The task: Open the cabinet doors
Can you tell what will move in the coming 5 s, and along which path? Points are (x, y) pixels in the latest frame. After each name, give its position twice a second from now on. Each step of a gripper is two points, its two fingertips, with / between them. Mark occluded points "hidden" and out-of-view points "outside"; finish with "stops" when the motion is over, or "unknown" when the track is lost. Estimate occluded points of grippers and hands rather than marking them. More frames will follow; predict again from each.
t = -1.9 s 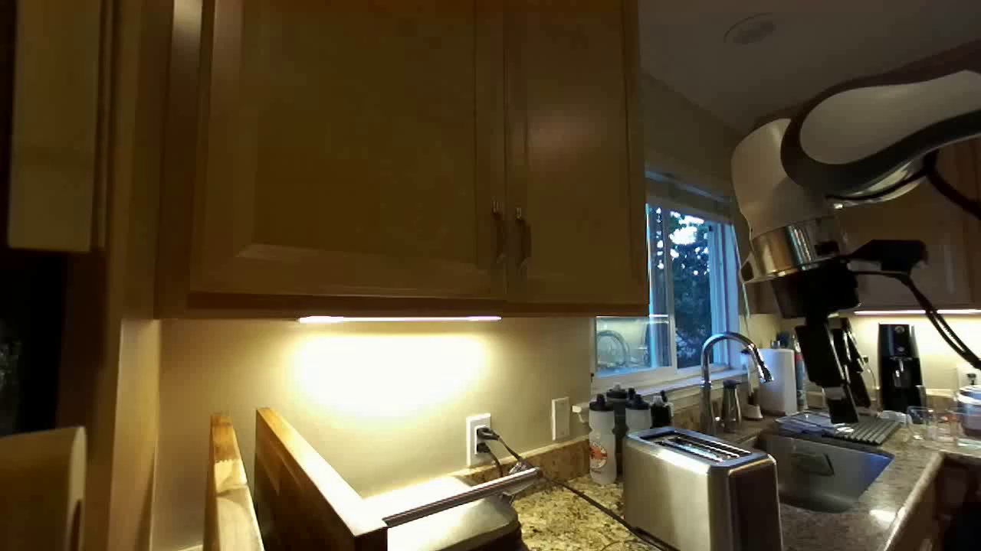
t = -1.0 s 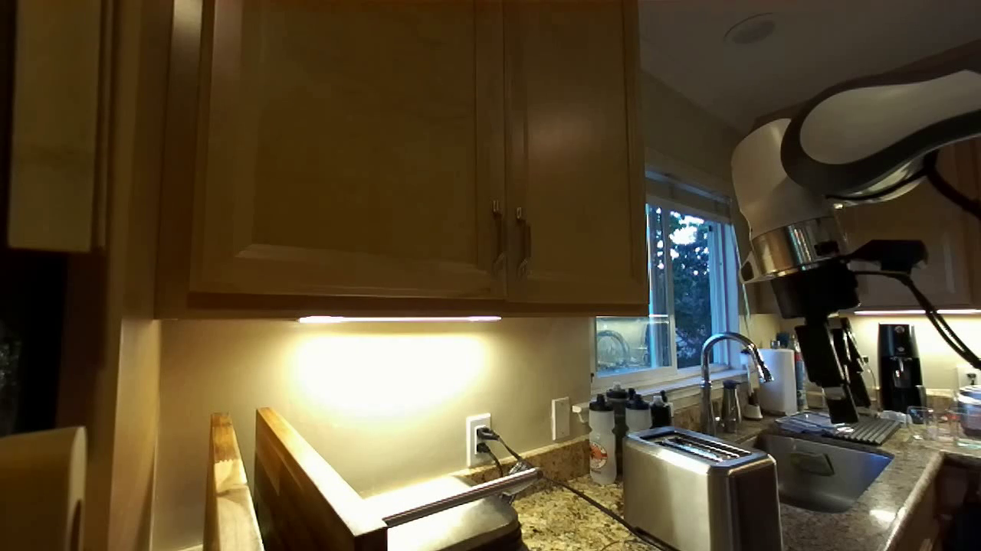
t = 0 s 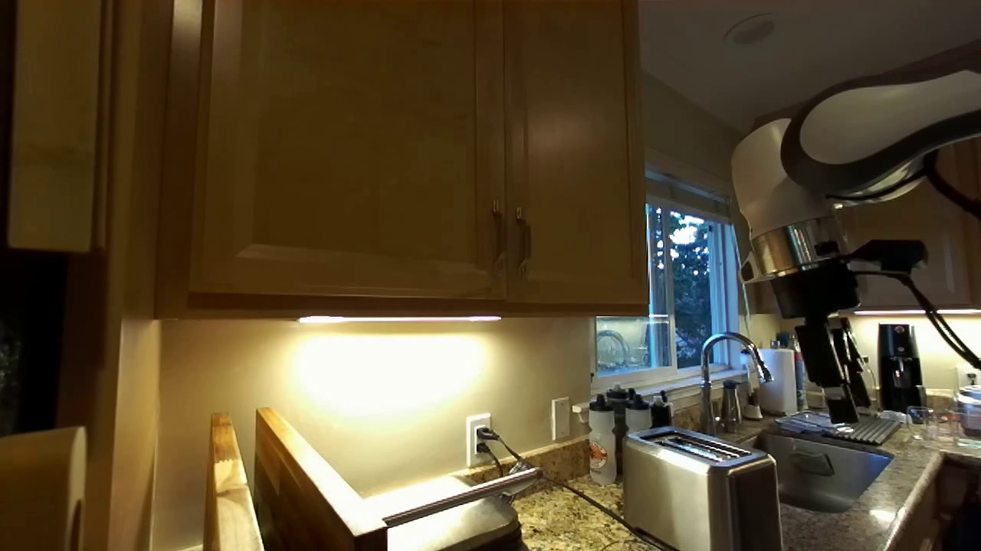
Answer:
black robot gripper: (843, 422)/(864, 406) (843, 422)/(864, 406) (843, 422)/(864, 406) (843, 422)/(864, 406) (843, 422)/(864, 406) (842, 422)/(862, 406) (758, 365)/(780, 355) (685, 315)/(712, 312) (649, 292)/(680, 293) (613, 269)/(648, 273) (577, 252)/(616, 259)

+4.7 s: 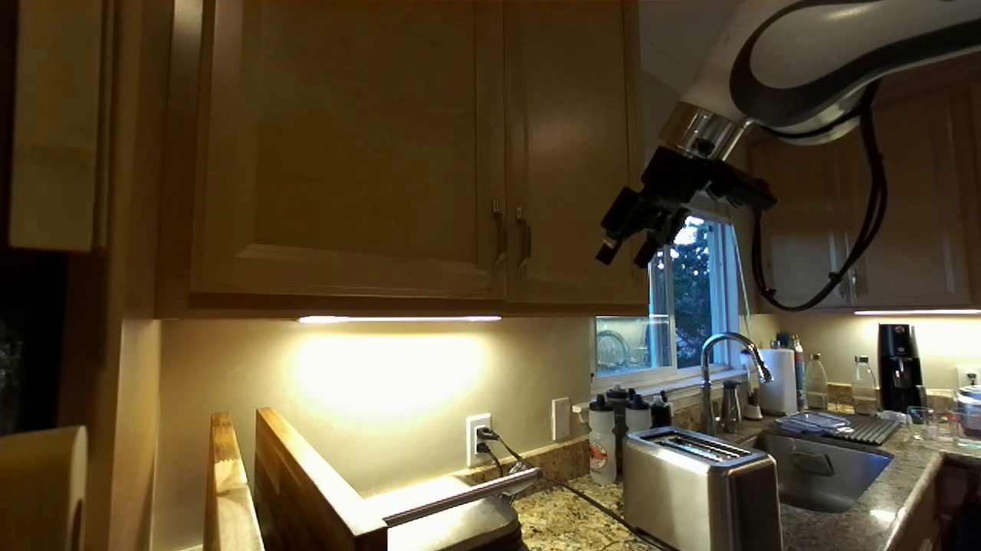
wooden cabinet door: (576, 145) (576, 145) (576, 145) (576, 145) (576, 145) (578, 145) (584, 145) (606, 145) (637, 145) (668, 144) (673, 144)
black robot gripper: (601, 262)/(638, 266) (565, 247)/(605, 255) (529, 232)/(573, 243) (521, 236)/(556, 246) (518, 243)/(542, 251) (523, 243)/(532, 247) (540, 242)/(550, 245) (593, 249)/(606, 248) (669, 262)/(688, 255) (745, 275)/(770, 262) (800, 284)/(792, 271)

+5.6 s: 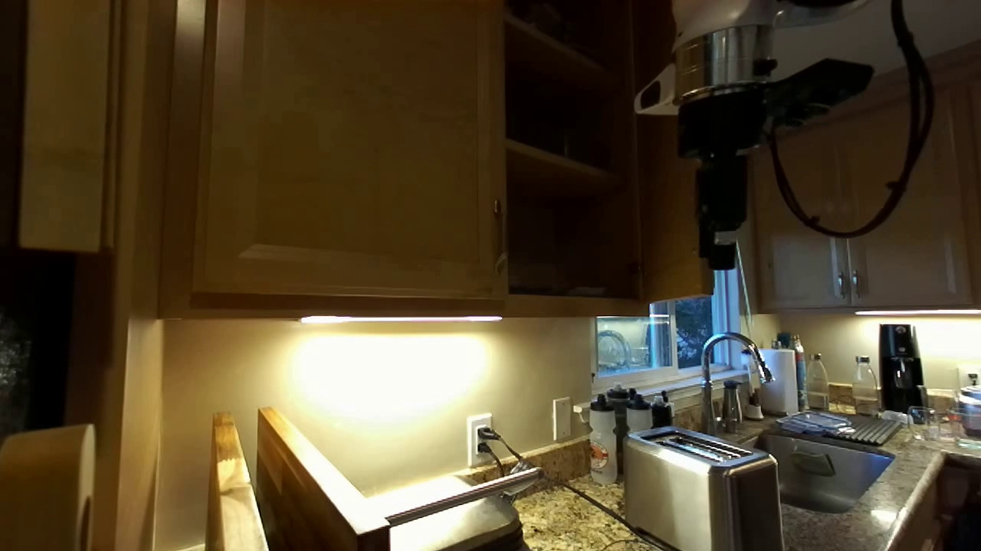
wooden cabinet door: (673, 144) (675, 144) (681, 144) (713, 144) (748, 145) (761, 145) stops
black robot gripper: (722, 269)/(708, 259) (691, 268)/(685, 253) (669, 266)/(668, 248) (709, 267)/(701, 245) (750, 271)/(772, 233) (692, 269)/(719, 241) (626, 260)/(665, 254) (571, 240)/(612, 248) (523, 238)/(567, 247) (498, 230)/(541, 241) (491, 233)/(519, 241)

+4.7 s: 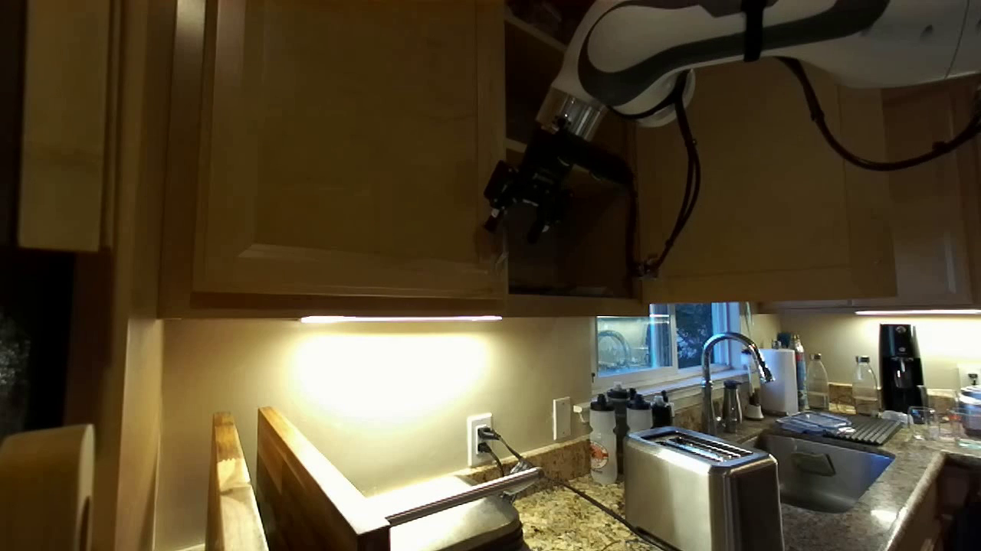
wooden cabinet door: (353, 145) (353, 145) (362, 145) (371, 144) (377, 144) (369, 144) (364, 144) (361, 145) (358, 145) stops
black robot gripper: (489, 231)/(530, 242) (493, 235)/(509, 240) (511, 228)/(523, 232) (530, 220)/(540, 224) (572, 222)/(576, 224) (674, 251)/(668, 248) (664, 255)/(656, 251) (597, 247)/(591, 243) (569, 241)/(556, 238) (549, 237)/(530, 233) (534, 236)/(511, 231)

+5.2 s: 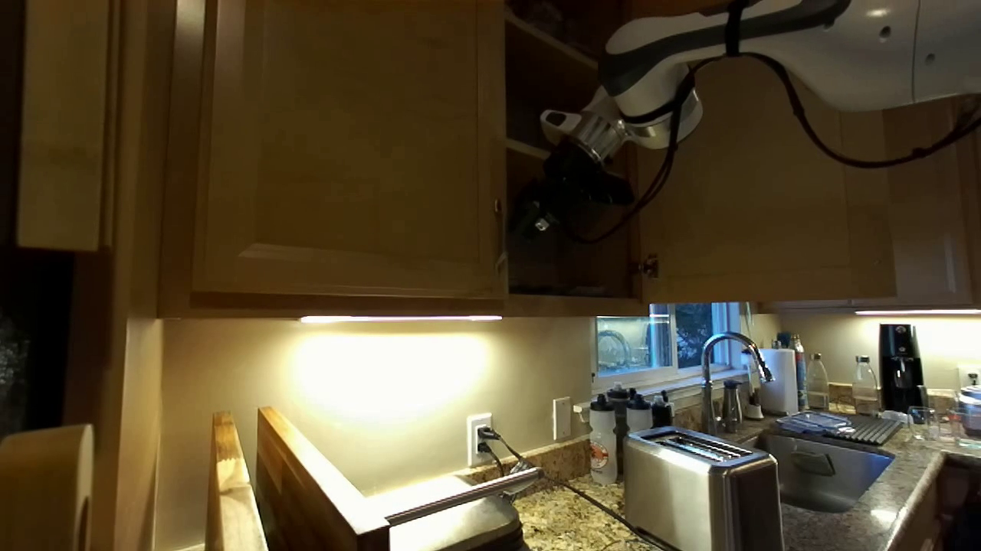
wooden cabinet door: (353, 145) (353, 145) (357, 145) (354, 145) (353, 145) (353, 145) (353, 145) (353, 145) (356, 145) (366, 145) (377, 143)
black robot gripper: (530, 237)/(509, 233) (522, 239)/(502, 233) (533, 237)/(510, 231) (577, 229)/(547, 223) (578, 236)/(549, 228) (555, 244)/(531, 235) (530, 236)/(509, 230) (516, 242)/(498, 233) (524, 233)/(505, 224) (552, 223)/(527, 215) (595, 213)/(554, 203)

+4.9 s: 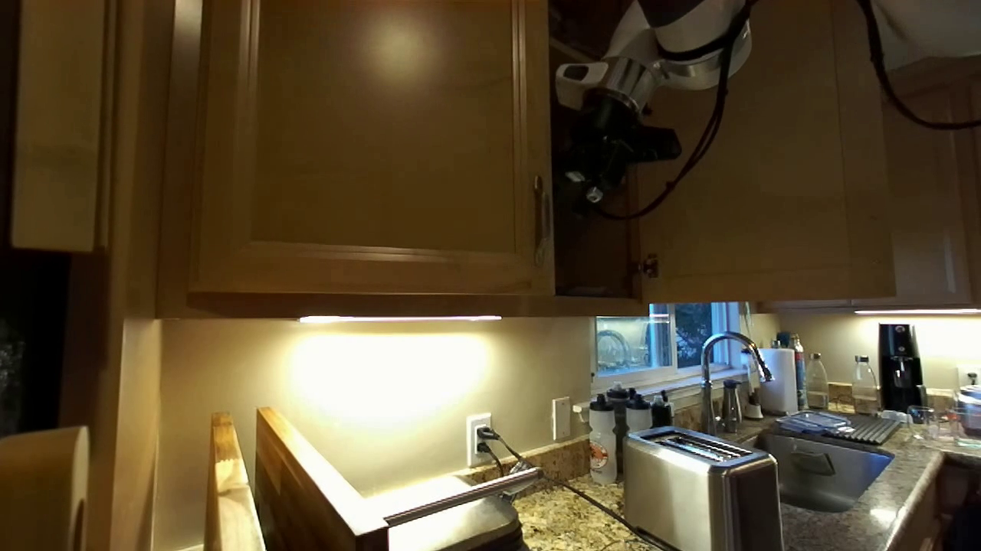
wooden cabinet door: (374, 144) (387, 142) (382, 144) (377, 144) (373, 144) (377, 143) (392, 140) (391, 135) (324, 124) (221, 112) (160, 113)
black robot gripper: (581, 214)/(549, 205) (633, 210)/(567, 197) (627, 232)/(567, 223) (603, 238)/(555, 220) (596, 240)/(548, 218) (588, 225)/(546, 203) (607, 194)/(558, 173) (644, 187)/(568, 160) (638, 256)/(559, 239) (635, 323)/(574, 311) (640, 337)/(586, 325)

